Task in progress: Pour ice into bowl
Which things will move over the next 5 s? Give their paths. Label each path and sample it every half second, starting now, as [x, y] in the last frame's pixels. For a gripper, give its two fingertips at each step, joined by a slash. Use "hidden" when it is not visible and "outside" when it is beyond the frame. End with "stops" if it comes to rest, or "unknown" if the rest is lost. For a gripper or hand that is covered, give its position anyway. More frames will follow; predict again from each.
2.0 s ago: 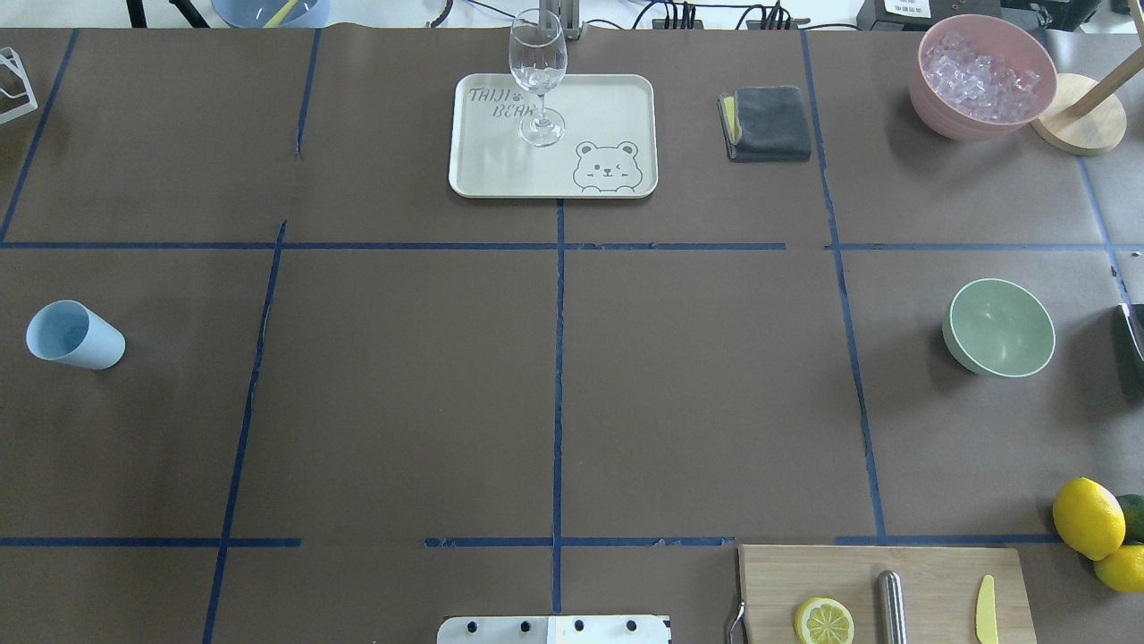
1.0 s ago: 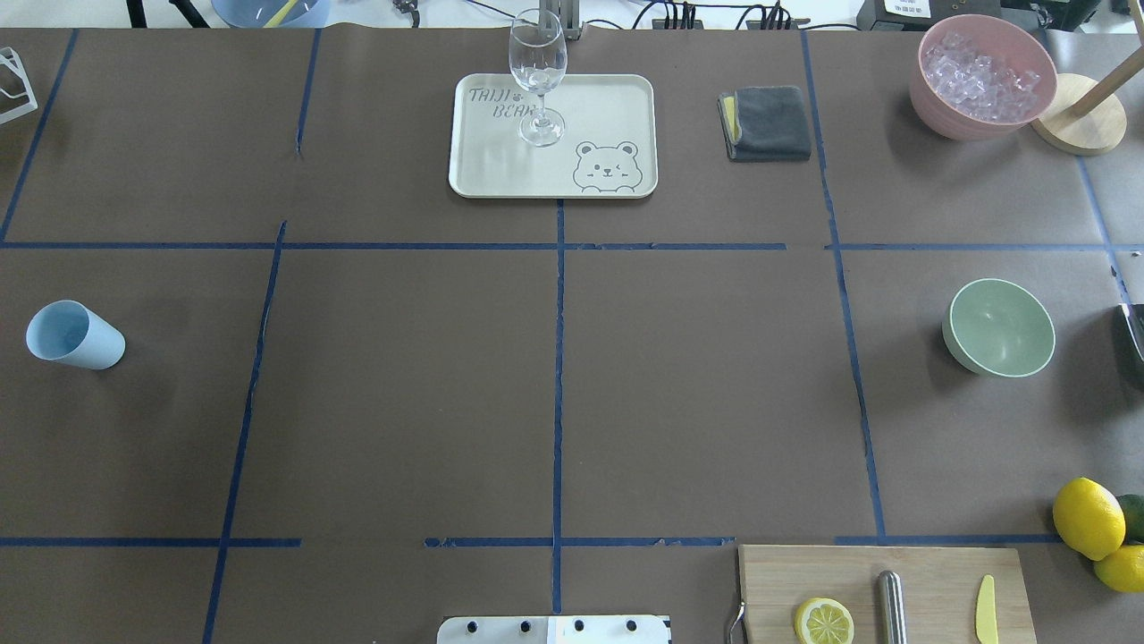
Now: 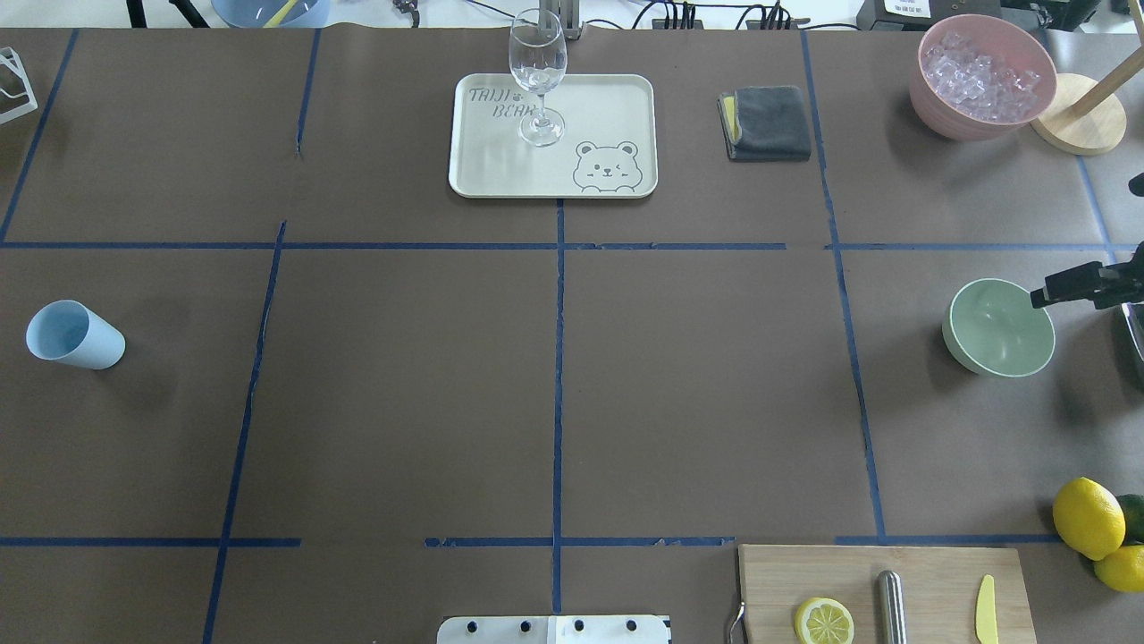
green bowl: [999, 327] [999, 327] [997, 330] [981, 332] [928, 292] [869, 270] [667, 265] [603, 290] [579, 303] [562, 314] [529, 321]
robot's left gripper: outside outside outside outside outside outside/[34, 323] outside/[54, 356] [14, 356]/[81, 352] [43, 334]/[108, 329] [65, 326]/[128, 322] [87, 321]/[144, 319]
robot's right gripper: [1033, 297]/[1091, 299] [1019, 338]/[1077, 336] [1022, 342]/[1046, 341] [1014, 339]/[1017, 339] [967, 309]/[970, 310] [850, 284]/[852, 285] [718, 284]/[722, 286] [640, 314]/[643, 315] [621, 326]/[625, 327] [613, 332]/[617, 333] [586, 339]/[590, 340]

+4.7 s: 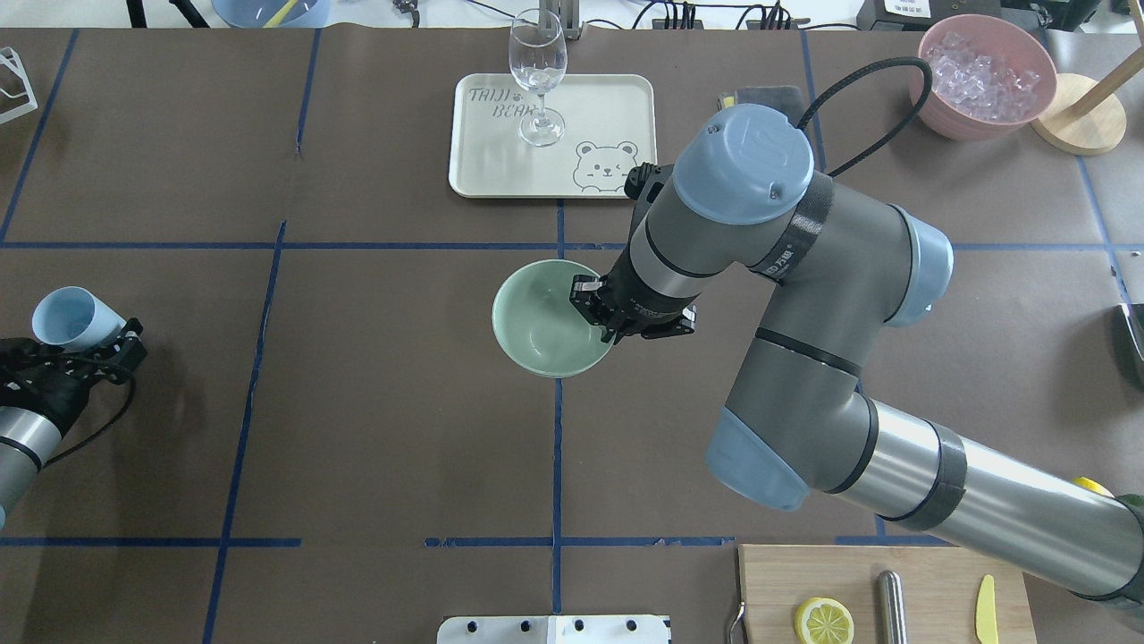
green bowl: [554, 318] [510, 324] [468, 331] [428, 342] [414, 343] stops
light blue cup: [80, 322] [79, 307] [80, 287] [83, 252] [113, 237] [176, 238] [239, 248] [273, 271] [293, 281] stops
small batch of ice cubes: hidden hidden hidden hidden [129, 240] [178, 244] [237, 254] [271, 274] hidden hidden hidden
robot's left gripper: [78, 325]/[140, 321] [85, 315]/[140, 313] [79, 279]/[128, 278] [88, 245]/[140, 248] [120, 235]/[171, 243] [146, 224]/[201, 237] [228, 250]/[282, 268] [255, 258]/[303, 284] [262, 246]/[293, 279] [289, 240]/[301, 275] [292, 237]/[293, 270]
robot's right gripper: [605, 336]/[609, 337] [573, 344]/[577, 345] [512, 342]/[516, 343] [471, 355]/[475, 356] [443, 329]/[470, 334] [447, 282]/[515, 298] [560, 279]/[626, 292] [596, 282]/[661, 292] stops

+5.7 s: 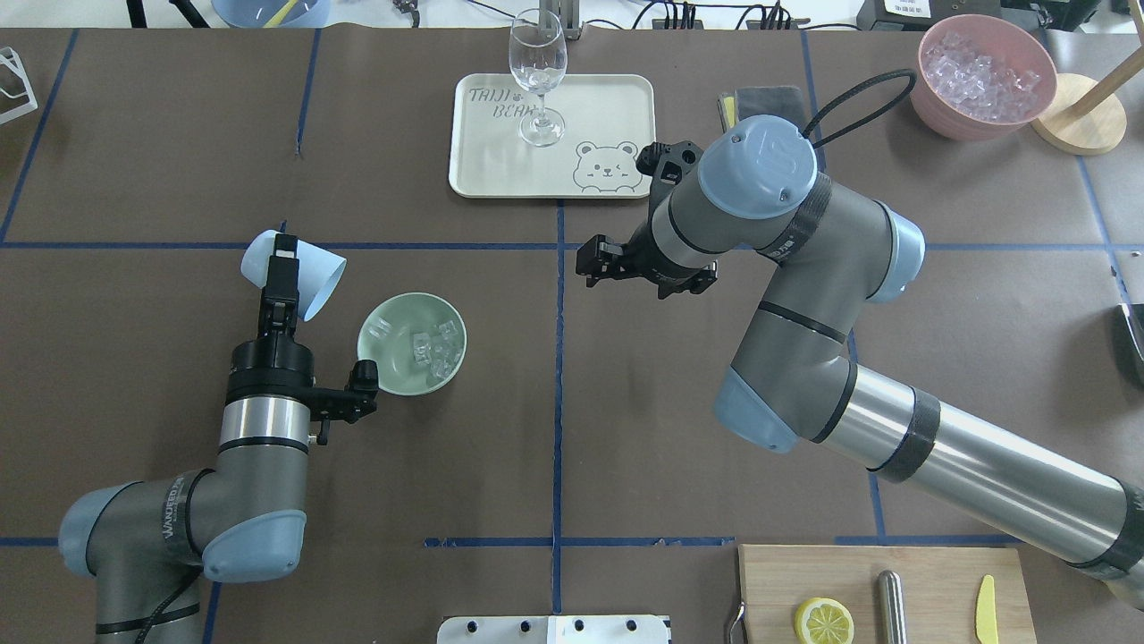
light blue cup: [295, 274] [299, 272] [304, 271] [305, 273] [274, 289] [209, 297] [157, 297] [124, 285] [118, 264] [115, 254] [104, 265]
robot's left gripper: [290, 237]/[285, 268] [290, 235]/[283, 265] [289, 224]/[288, 257] [290, 237]/[305, 273] [240, 259]/[270, 297] [180, 271]/[226, 307] [131, 290]/[188, 314] [109, 286]/[170, 296] [102, 267]/[162, 271] [105, 263]/[163, 263] [103, 275]/[154, 271]
robot's right gripper: [592, 280]/[657, 291] [591, 280]/[656, 291] [588, 280]/[653, 291] [584, 279]/[650, 290] [579, 277]/[645, 289] [569, 277]/[636, 289] [553, 286]/[620, 298] [504, 301]/[572, 313] [445, 324]/[513, 334] [429, 352]/[494, 360] [451, 350]/[462, 351]

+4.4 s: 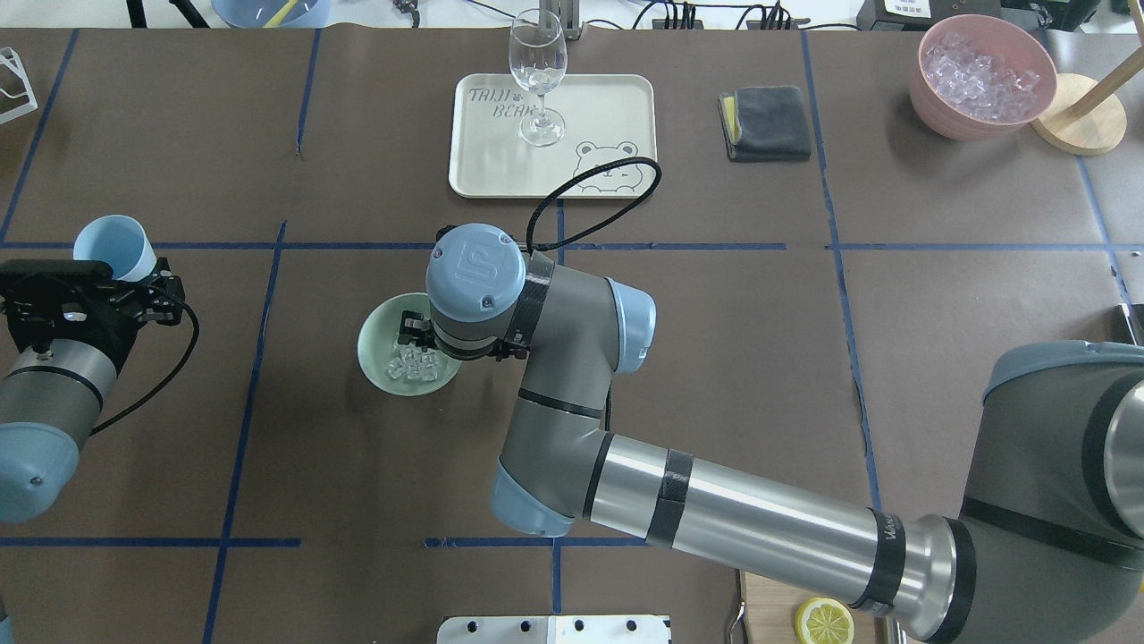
green bowl: [411, 343] [405, 332] [421, 314] [495, 279] [571, 250] [653, 235] [727, 256] [800, 283] [872, 310] [991, 357] [1010, 361]
light blue cup: [116, 252] [106, 264] [98, 277] [96, 294] [94, 311] [92, 327] stops
small batch of ice cubes: [417, 352] [409, 344] [424, 328] [492, 294] [564, 266] [643, 252] [714, 272] [783, 297] [853, 322] [971, 367] [991, 370]
robot's left gripper: [105, 262]/[164, 263] [104, 274]/[156, 270] [93, 276]/[143, 271] [84, 283]/[134, 277] [96, 315]/[145, 308] [79, 327]/[139, 320] [51, 324]/[124, 318] [24, 295]/[105, 295] outside/[84, 259] outside/[67, 240] outside/[51, 228]
robot's right gripper: [429, 350]/[494, 358] [449, 353]/[466, 355] [451, 320]/[454, 320] [511, 279]/[515, 280] [634, 261]/[637, 261] [704, 246]/[707, 246] [742, 242]/[746, 243] [815, 271]/[818, 272] [945, 321]/[947, 321] [1025, 352]/[1028, 352] [1044, 349]/[1073, 344]

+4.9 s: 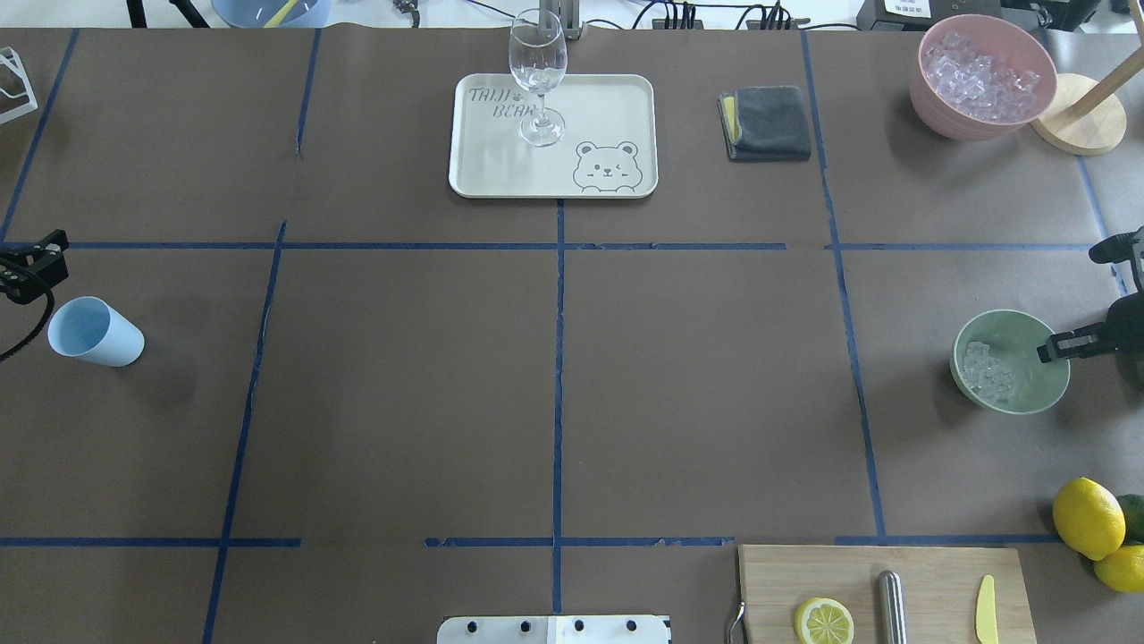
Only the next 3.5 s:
robot's left gripper: outside/[61, 233] outside/[16, 205] outside outside outside outside outside outside
robot's right gripper: [1042, 353]/[1055, 351] [1074, 333]/[1133, 322] outside outside outside outside stops

